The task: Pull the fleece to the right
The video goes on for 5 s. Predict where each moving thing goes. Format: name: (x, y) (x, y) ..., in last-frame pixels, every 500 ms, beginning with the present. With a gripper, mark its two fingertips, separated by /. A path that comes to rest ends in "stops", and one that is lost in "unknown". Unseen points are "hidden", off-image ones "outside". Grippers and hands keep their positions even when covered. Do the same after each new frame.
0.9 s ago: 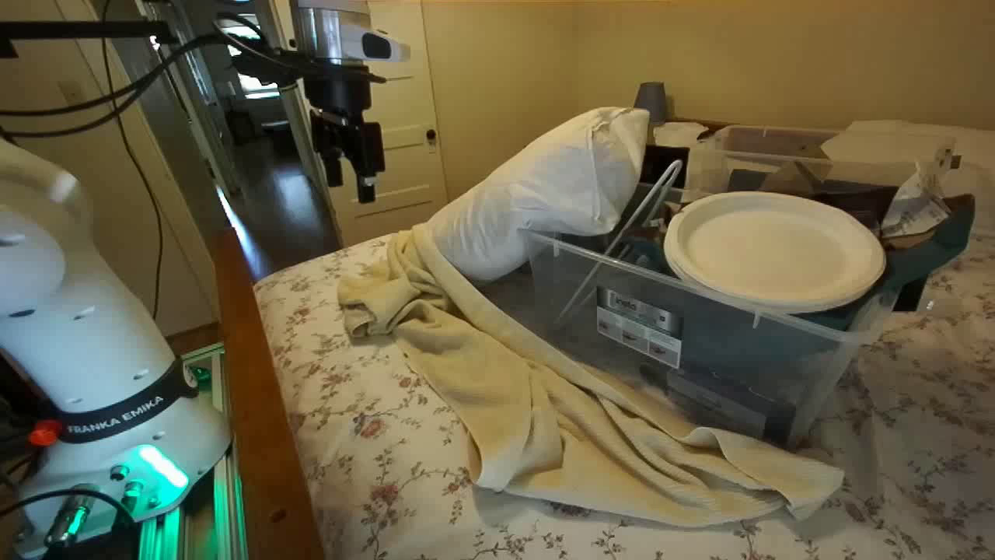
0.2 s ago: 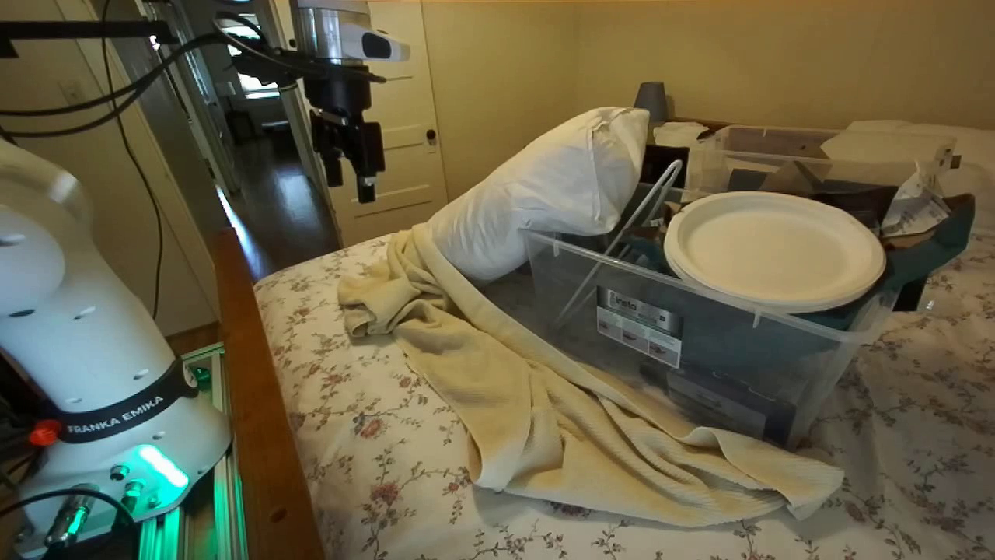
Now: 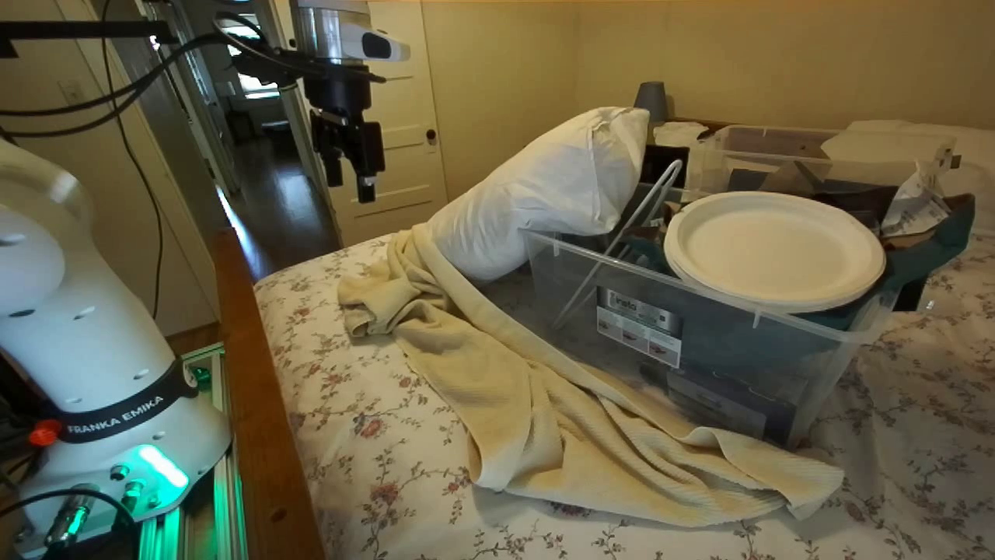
gripper: (367, 201)/(339, 187) (367, 201)/(339, 187) (367, 201)/(339, 187) (381, 200)/(352, 186) (427, 259)/(400, 240) (448, 309)/(425, 282) (447, 315)/(426, 288) (440, 387)/(435, 352) (442, 387)/(437, 352) (468, 426)/(479, 382) (468, 473)/(493, 428)

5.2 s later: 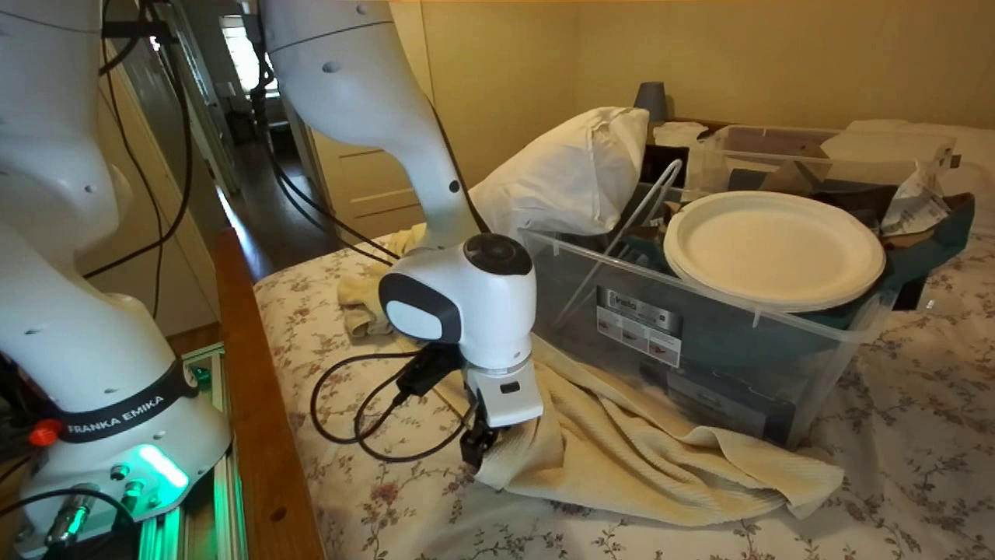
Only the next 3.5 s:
pale yellow fleece blanket: (550, 401) (552, 400) (546, 408) (538, 417) (530, 427) stops
gripper: (482, 465)/(503, 429) (508, 440)/(516, 428) (469, 483)/(471, 479) outside outside/(465, 543) (478, 467)/(489, 420) (482, 382)/(473, 346) (470, 356)/(444, 328)

